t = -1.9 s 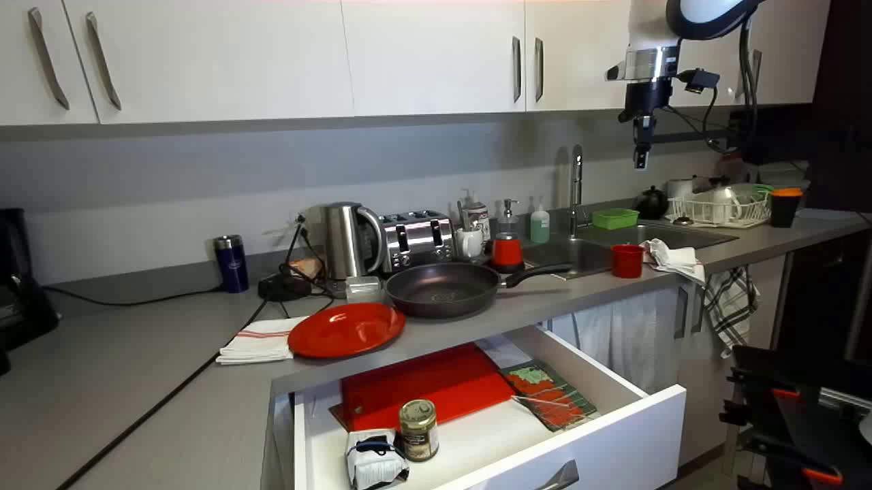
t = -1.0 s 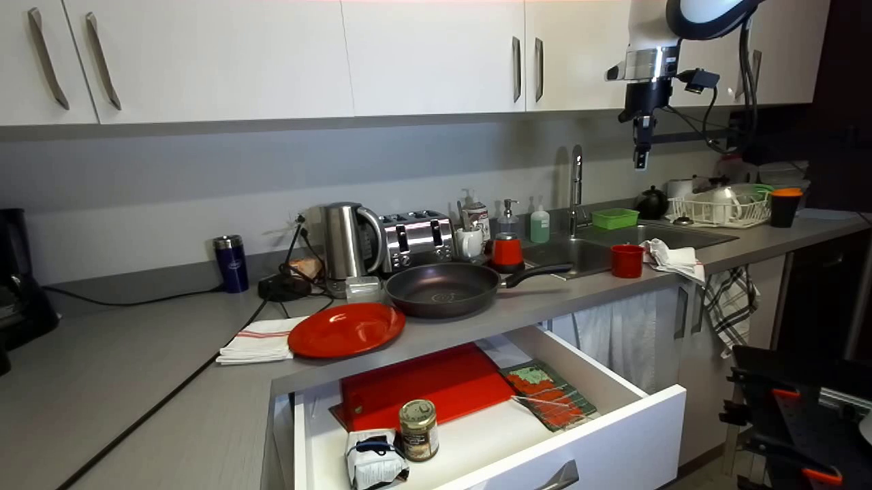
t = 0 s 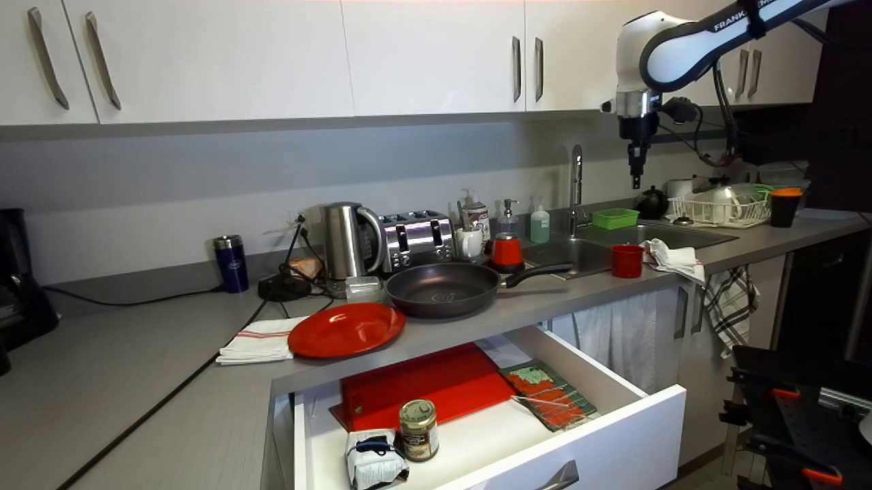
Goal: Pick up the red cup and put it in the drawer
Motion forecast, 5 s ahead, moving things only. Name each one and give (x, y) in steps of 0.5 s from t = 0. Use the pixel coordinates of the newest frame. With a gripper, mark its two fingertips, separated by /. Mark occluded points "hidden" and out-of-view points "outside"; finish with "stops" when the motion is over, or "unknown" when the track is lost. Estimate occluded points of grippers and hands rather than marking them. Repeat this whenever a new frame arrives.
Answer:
gripper: (637, 177)/(636, 190) (631, 183)/(628, 190) (620, 193)/(622, 201) (617, 211)/(621, 220) (618, 228)/(622, 237) (616, 240)/(620, 249) (615, 250)/(620, 259) (625, 254)/(630, 263) (627, 258)/(630, 264) (628, 262)/(629, 263) (625, 254)/(626, 255)

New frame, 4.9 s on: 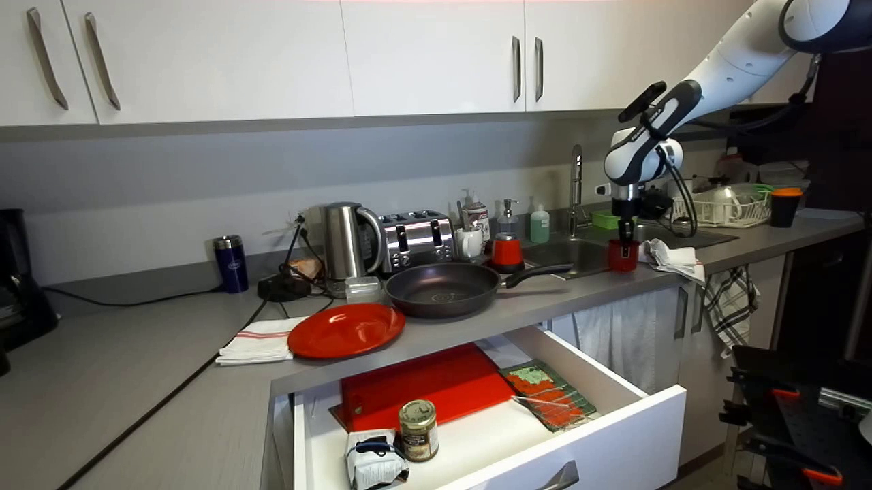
red cup: (623, 256) (609, 218) (585, 211) (568, 224) (558, 246) (557, 250) (557, 250) (543, 276) (526, 308) (518, 331) (520, 347)
gripper: (626, 257)/(626, 258) (612, 220)/(612, 221) (590, 212)/(591, 213) (574, 226)/(575, 227) (568, 249)/(570, 250) (568, 254)/(570, 255) (568, 254)/(570, 255) (555, 279)/(557, 280) (536, 312)/(538, 313) (522, 335)/(523, 336) (524, 350)/(525, 351)

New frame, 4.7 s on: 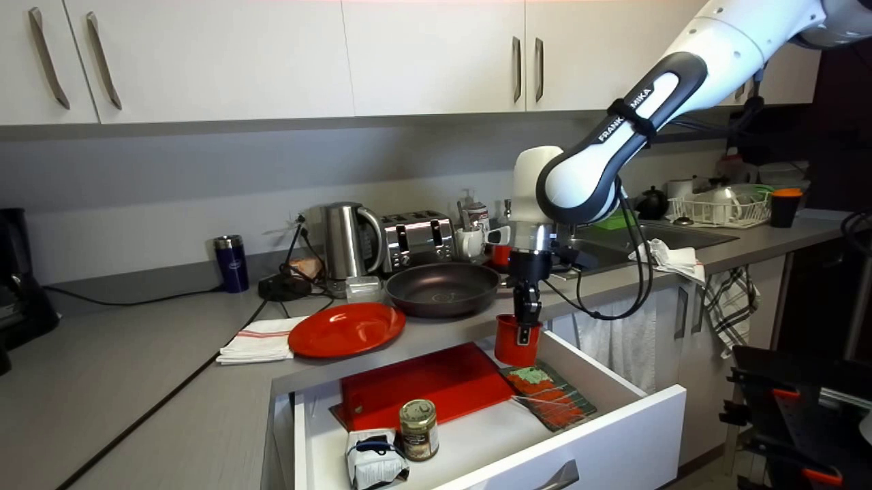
red cup: (516, 340) (523, 353) (529, 366) (532, 374) (535, 381) (537, 388) (535, 392) (530, 397) (524, 398) (516, 399) (515, 399)
gripper: (521, 344)/(521, 345) (529, 354)/(529, 355) (525, 370)/(524, 371) (520, 388)/(519, 389) (526, 388)/(525, 390) (528, 394)/(527, 395) (526, 396)/(525, 397) (529, 392)/(517, 402) (530, 381)/(507, 398) (515, 372)/(491, 388) (500, 354)/(477, 367)

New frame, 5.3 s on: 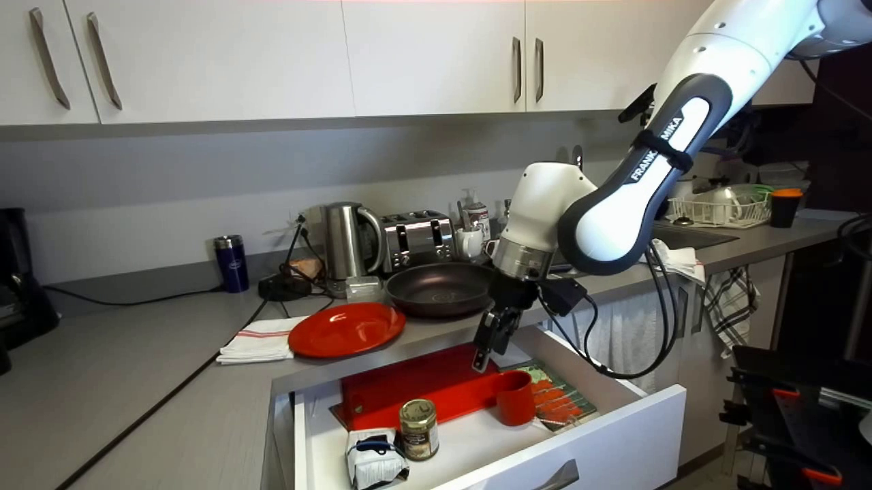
gripper: (496, 354)/(476, 370) (495, 347)/(478, 364) (502, 365)/(477, 375) (539, 406)/(509, 415) (574, 464)/(542, 478) outside outside outside outside (604, 480)/outside (600, 470)/outside

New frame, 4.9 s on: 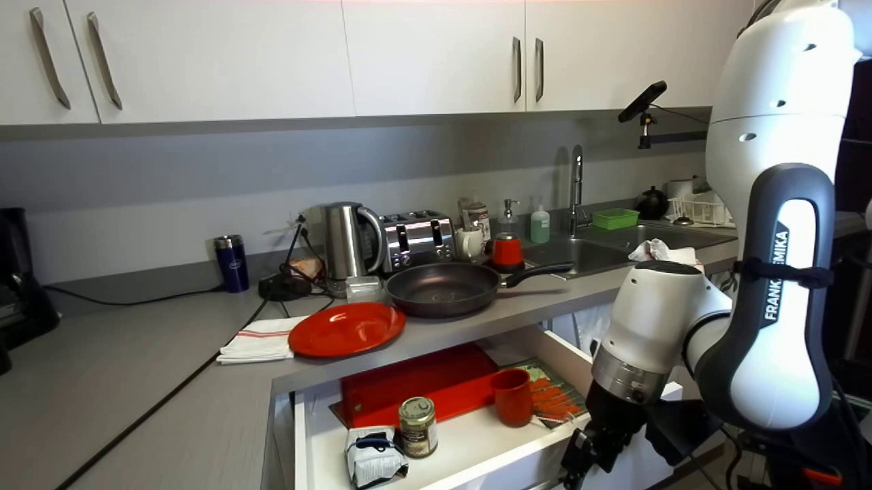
red cup: (512, 397) (511, 397) (501, 387) (490, 374) (480, 362) (473, 354) (468, 349) stops
white drawer with metal handle: (481, 422) (480, 422) (470, 419) (458, 415) (446, 409) (438, 404) stops
gripper: (600, 471)/outside (599, 469)/outside (586, 449)/(553, 466) (558, 411)/(524, 420) (541, 385)/(508, 391) (531, 365)/(499, 369) (518, 335)/(488, 337) (508, 330)/(481, 331) (514, 348)/(485, 347) (550, 372)/(519, 371) (585, 375)/(554, 376)

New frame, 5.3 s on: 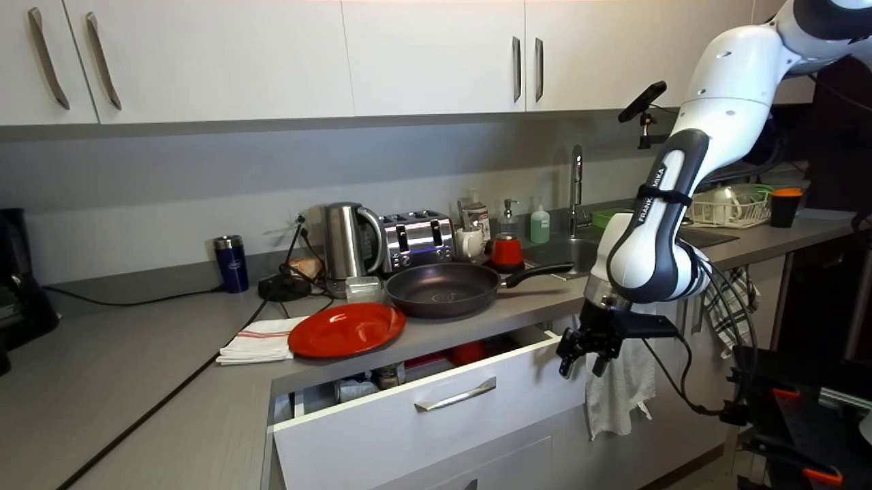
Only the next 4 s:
white drawer with metal handle: (432, 400) (432, 400) (432, 400) (430, 398) (425, 392) (417, 383) stops
gripper: (593, 375)/(563, 378) (592, 369)/(564, 375) (575, 365)/(548, 371) (567, 369)/(539, 375) (555, 356)/(527, 361) (538, 342)/(510, 346) (530, 343)/(502, 346) (524, 360)/(495, 362) (548, 366)/(518, 368)

